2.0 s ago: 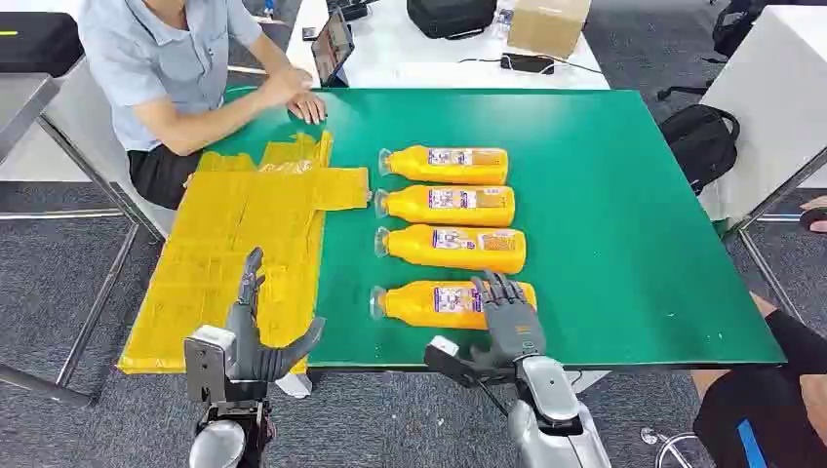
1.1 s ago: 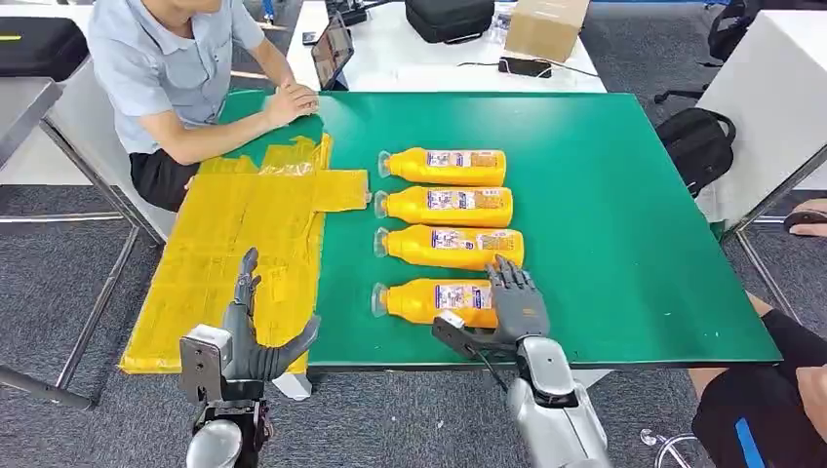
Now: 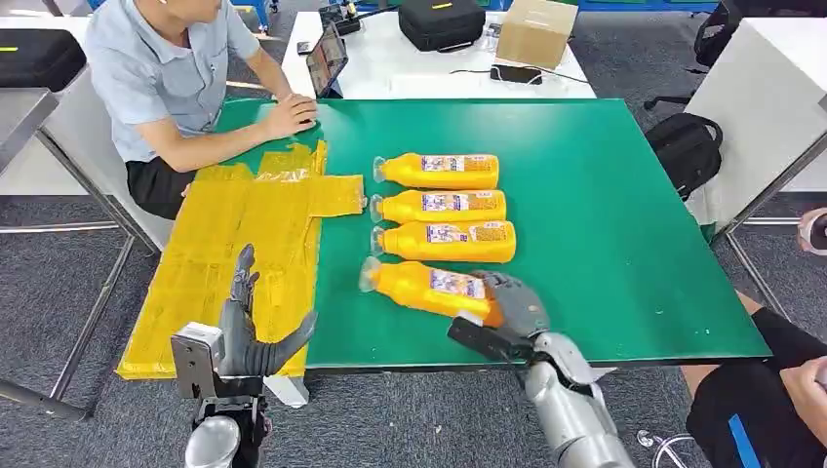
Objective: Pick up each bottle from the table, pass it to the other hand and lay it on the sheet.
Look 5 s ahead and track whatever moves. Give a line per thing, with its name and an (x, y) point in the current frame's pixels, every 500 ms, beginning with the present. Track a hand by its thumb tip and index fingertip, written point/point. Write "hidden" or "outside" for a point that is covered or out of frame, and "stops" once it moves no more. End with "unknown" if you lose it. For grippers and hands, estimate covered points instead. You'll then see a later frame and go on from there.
orange detergent bottle: (446, 292) (424, 273) (386, 284) (347, 295) (315, 304) (308, 306) (296, 313) (291, 323) (220, 295) (191, 274) (232, 282)
left robot hand: (314, 312)/(249, 244) (348, 326)/(298, 256) (358, 329)/(312, 256) (369, 333)/(326, 256) (374, 335)/(334, 258) (355, 327)/(320, 266) (326, 325)/(302, 274) (308, 335)/(295, 284) (267, 312)/(194, 284) (222, 300)/(190, 238) (258, 304)/(244, 257)
right robot hand: (463, 317)/(473, 271) (442, 317)/(459, 261) (416, 325)/(420, 266) (389, 332)/(382, 271) (364, 343)/(348, 277) (343, 366)/(330, 286) (332, 387)/(325, 301) (339, 399)/(336, 325) (375, 446)/(357, 362) (366, 441)/(349, 349) (362, 426)/(336, 330)
human hand on the left: (304, 100)/(318, 109) (305, 93)/(318, 102) (305, 92)/(317, 101) (304, 91)/(317, 100) (304, 91)/(317, 100) (304, 91)/(317, 100) (304, 91)/(317, 100) (304, 91)/(317, 100) (305, 92)/(319, 101) (306, 83)/(320, 92) (326, 93)/(343, 101)
bystander's hand with controller: (810, 248)/(800, 222) (801, 283)/(786, 268) (806, 327)/(790, 307) (810, 371)/(794, 347) (812, 404)/(797, 377) (800, 397)/(795, 365) (786, 367)/(794, 336) (797, 314)/(814, 296) (801, 420)/(769, 453) (717, 371)/(685, 363) (717, 349)/(673, 345)

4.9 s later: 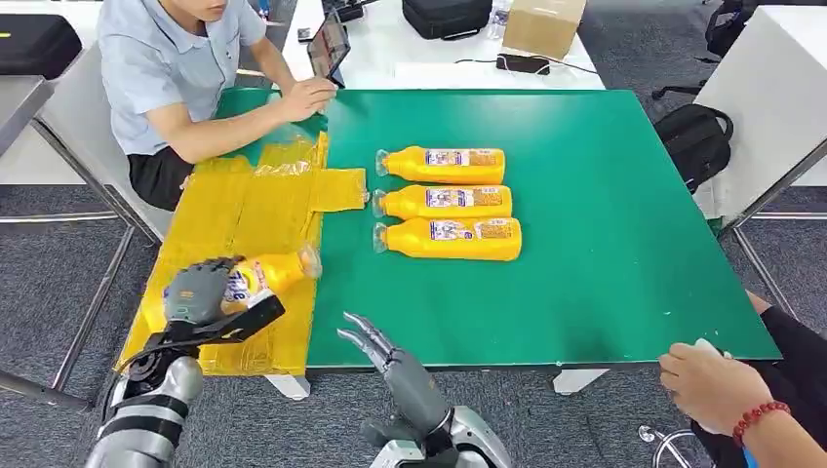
orange detergent bottle: (230, 283) (239, 278) (240, 282) (240, 282) (240, 282) (245, 217) (260, 156) (269, 145) stops
orange detergent bottle: (450, 239) (450, 239) (450, 239) (455, 273) (460, 300) (461, 301) (461, 297) (462, 291) (464, 286) stops
left robot hand: (258, 305)/(242, 257) (256, 300)/(255, 255) (255, 310)/(253, 237) (265, 261)/(227, 178) (249, 224)/(185, 143) (225, 258)/(166, 206) (255, 280)/(200, 231) (267, 283)/(219, 232) (273, 287)/(232, 236) (280, 291)/(244, 239) (321, 299)/(265, 224)
right robot hand: (362, 428)/(337, 331) (360, 420)/(331, 325) (363, 419)/(331, 322) (362, 431)/(335, 324) (364, 427)/(351, 317) (428, 373)/(441, 289) (471, 342)/(484, 272) (473, 326)/(484, 264) (473, 315)/(485, 263) (473, 304)/(486, 262) (471, 315)/(478, 264)
human hand on the left: (318, 80)/(336, 87) (357, 146)/(373, 158) (379, 203)/(393, 226) (396, 240)/(399, 266) (386, 261)/(378, 294) (306, 194)/(305, 222) (298, 142)/(306, 163) (308, 144)/(317, 163) (310, 167)/(317, 181) (311, 191)/(317, 200) (307, 190)/(312, 198)
human hand on the right: (293, 98)/(320, 111) (292, 107)/(314, 118) (292, 107)/(314, 118) (293, 105)/(315, 116) (294, 103)/(317, 115) (295, 103)/(318, 115) (295, 104)/(318, 116) (296, 107)/(318, 119) (297, 112)/(319, 123) stops
bystander's hand with controller: (711, 352)/(672, 348) (742, 337)/(680, 332) (797, 332)/(720, 327) outside outside (789, 229)/(777, 205) (754, 232)/(742, 210) (748, 235)/(735, 215) (757, 235)/(744, 217) (766, 234)/(752, 219) (810, 237)/(789, 215)

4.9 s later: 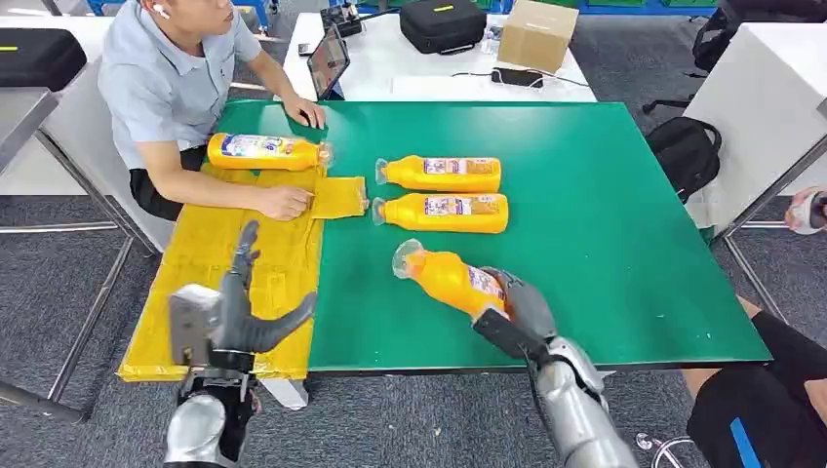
orange detergent bottle: (463, 286) (450, 266) (358, 290) (341, 292) (328, 293) (326, 281) (294, 237) (261, 207) (254, 262) (256, 272) (256, 272)
orange detergent bottle: (443, 212) (447, 208) (447, 208) (447, 208) (447, 208) (447, 208) (447, 208) (447, 208) (447, 208) (447, 215) (448, 251)
left robot hand: (314, 295)/(255, 221) (350, 317)/(306, 235) (385, 335)/(350, 240) (376, 324)/(348, 251) (369, 312)/(340, 258) (364, 298)/(310, 255) (322, 260)/(273, 215) (281, 236)/(248, 187) (286, 275)/(275, 234) (292, 274)/(289, 234) (294, 248)/(272, 203)
right robot hand: (476, 318)/(481, 269) (451, 305)/(468, 244) (377, 327)/(370, 260) (362, 331)/(357, 266) (345, 337)/(346, 269) (328, 348)/(346, 264) (304, 387)/(297, 287) (282, 424)/(244, 314) (276, 431)/(233, 324) (272, 436)/(225, 330) (266, 446)/(235, 331)
human hand on the left: (306, 191)/(311, 199) (308, 186)/(313, 195) (308, 185)/(313, 194) (308, 185)/(313, 194) (308, 185)/(313, 194) (308, 184)/(313, 193) (306, 184)/(311, 194) (302, 179)/(306, 190) (298, 154)/(303, 166) (326, 147)/(332, 160) (363, 204)/(367, 221)
bystander's hand with controller: (814, 225)/(792, 202) (795, 284)/(778, 270) (784, 346)/(764, 317) (801, 382)/(777, 345) (815, 407)/(792, 365) (820, 383)/(810, 350) (791, 413)/(762, 401) (760, 446)/(706, 454) (763, 436)/(704, 443) (819, 414)/(746, 420) outside

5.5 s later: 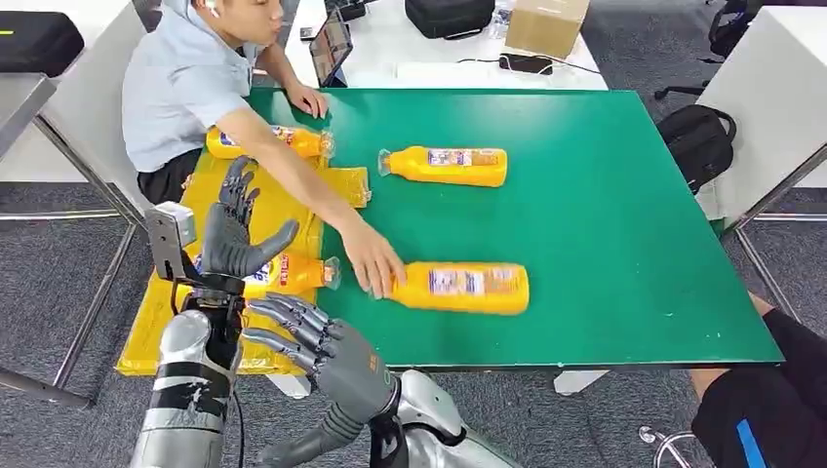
orange detergent bottle: (256, 273) (255, 274) (248, 226) (261, 169) stops
orange detergent bottle: (450, 287) (457, 301) (459, 304) (459, 305) (459, 305) (460, 304) (461, 298) (461, 292) (460, 284) (444, 256) (391, 255)
left robot hand: (296, 222)/(255, 172) (230, 226)/(145, 187) (195, 268)/(81, 219) (196, 269)/(81, 220) (196, 269)/(81, 221) (201, 270)/(91, 221) (221, 271)/(121, 219) (235, 273)/(147, 219) (247, 275)/(166, 222) (317, 302)/(264, 248) (371, 320)/(324, 263)
right robot hand: (261, 456)/(244, 332) (314, 387)/(300, 308) (463, 352)/(472, 281) (465, 363)/(476, 291) (465, 363)/(476, 292) (463, 359)/(477, 290) (459, 337)/(473, 266) (457, 322)/(469, 262) (459, 308)/(468, 261) (444, 287)/(460, 236) (404, 293)/(416, 230)
human hand on the left: (399, 261)/(403, 283) (379, 249)/(372, 279) (295, 216)/(298, 234) (304, 160)/(309, 178) (231, 238)/(234, 253) (228, 237)/(231, 251) (227, 237)/(229, 251) (228, 237)/(230, 252) (227, 239)/(229, 254) (225, 238)/(227, 252) (202, 207)/(203, 220)
bystander's hand with controller: outside (822, 255)/(802, 229) (783, 268)/(764, 247) (757, 262)/(743, 239) (737, 260)/(724, 237) (727, 256)/(714, 232) (721, 256)/(710, 235) (725, 259)/(715, 239) (768, 240)/(748, 224) (812, 247)/(795, 235) (807, 326)/(787, 303)

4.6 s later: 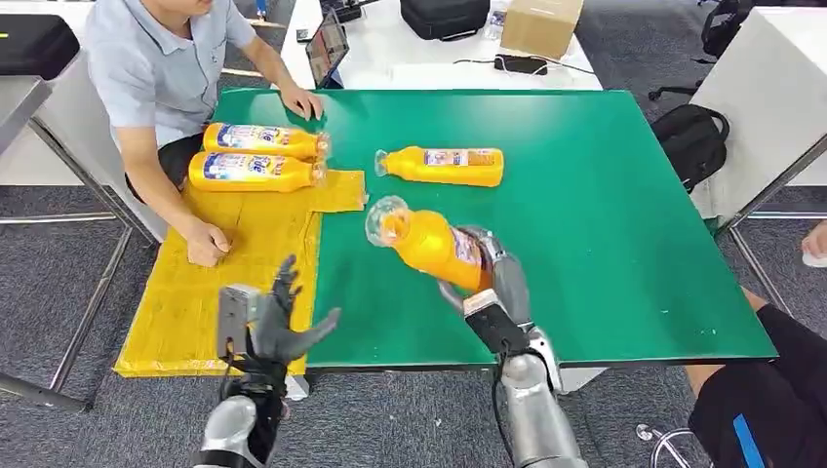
orange detergent bottle: (439, 248) (379, 257) (342, 293) (338, 289) (334, 285) (316, 269) (276, 230) (258, 216) (259, 234) (261, 257) (262, 272)
left robot hand: (339, 310)/(293, 256) (379, 322)/(332, 265) (377, 313)/(339, 231) (374, 307)/(327, 237) (371, 301)/(315, 243) (349, 275)/(287, 238) (308, 234)/(248, 206) (291, 230)/(262, 187) (296, 254)/(287, 197) (304, 279)/(297, 214) (328, 293)/(316, 226)
right robot hand: (439, 283)/(457, 229) (395, 296)/(406, 230) (368, 334)/(354, 264) (354, 337)/(351, 257) (340, 340)/(348, 251) (345, 338)/(353, 233) (368, 344)/(366, 221) (383, 351)/(371, 220) (384, 351)/(364, 219) (380, 350)/(353, 218) (375, 354)/(347, 220)
human hand on the left: (225, 237)/(227, 251) (196, 199)/(196, 212) (180, 184)/(184, 200) (185, 184)/(188, 201) (190, 185)/(193, 201) (193, 185)/(195, 202) (192, 185)/(194, 202) (192, 185)/(194, 202) (191, 184)/(192, 201) (188, 183)/(188, 201) (199, 151)/(201, 167)
bystander's hand with controller: (818, 253)/(804, 242) (804, 344)/(783, 318) (817, 356)/(799, 330) (818, 352)/(802, 328) (819, 348)/(805, 326) (822, 331)/(813, 313) (825, 319)/(820, 302) (795, 388)/(761, 383) (780, 422)/(730, 429) (787, 402)/(745, 415) (812, 403)/(774, 420)

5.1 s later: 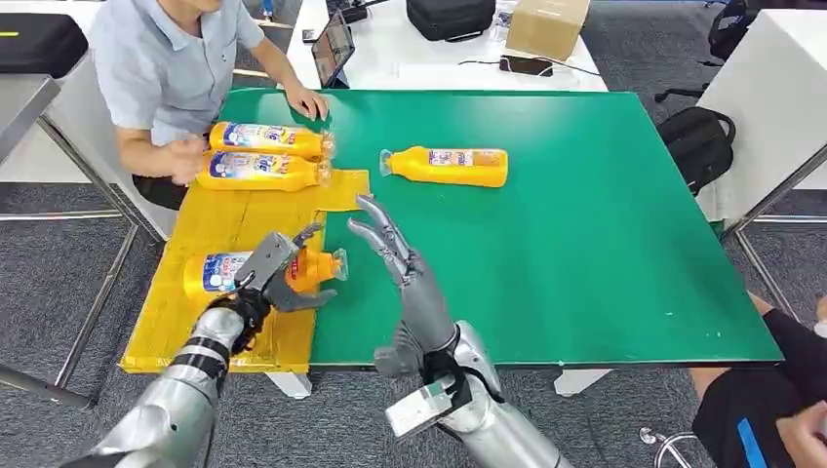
orange detergent bottle: (262, 273) (261, 273) (261, 273) (259, 265) (251, 235) (245, 208) stops
orange detergent bottle: (446, 165) (454, 175) (462, 278) (461, 289) (461, 289) (462, 286) (466, 273) (449, 264) (414, 258) (380, 251) (305, 300)
left robot hand: (335, 293)/(320, 226) (281, 260)/(231, 214) (231, 285)/(143, 251) (274, 311)/(196, 260) (284, 315)/(212, 259) (289, 316)/(220, 259) (298, 321)/(236, 263) (317, 329)/(261, 265) (344, 338)/(295, 264) (372, 348)/(329, 264) (354, 324)/(315, 242)
right robot hand: (375, 356)/(348, 221) (393, 338)/(403, 211) (425, 308)/(481, 229) (472, 326)/(504, 259) (486, 332)/(496, 265) (486, 316)/(494, 255) (483, 300)/(497, 251) (464, 292)/(478, 246) (432, 292)/(443, 240) (399, 292)/(407, 234) (342, 333)/(326, 268)
human hand on the left: (203, 141)/(207, 156) (348, 164)/(344, 179) (405, 261)/(399, 282) (361, 251)/(355, 280) (283, 219)/(288, 244) (281, 172)/(289, 192) (306, 114)/(315, 128) (316, 85)/(325, 96) (313, 83)/(322, 93) (309, 80)/(318, 89) (309, 78)/(318, 87)
human hand on the right: (293, 109)/(314, 119) (292, 106)/(312, 116) (293, 105)/(314, 116) (293, 105)/(314, 116) (293, 105)/(314, 116) (295, 104)/(316, 116) (299, 100)/(321, 114) (299, 97)/(320, 113) (296, 95)/(315, 111) stops
bystander's hand with controller: (819, 407)/(780, 424) outside (823, 235)/(815, 212) (793, 239)/(774, 218) (769, 236)/(752, 213) (756, 240)/(745, 217) (745, 239)/(743, 217) (755, 263)/(753, 240) (783, 309)/(775, 283) (812, 354)/(796, 326) (823, 394)/(809, 369)

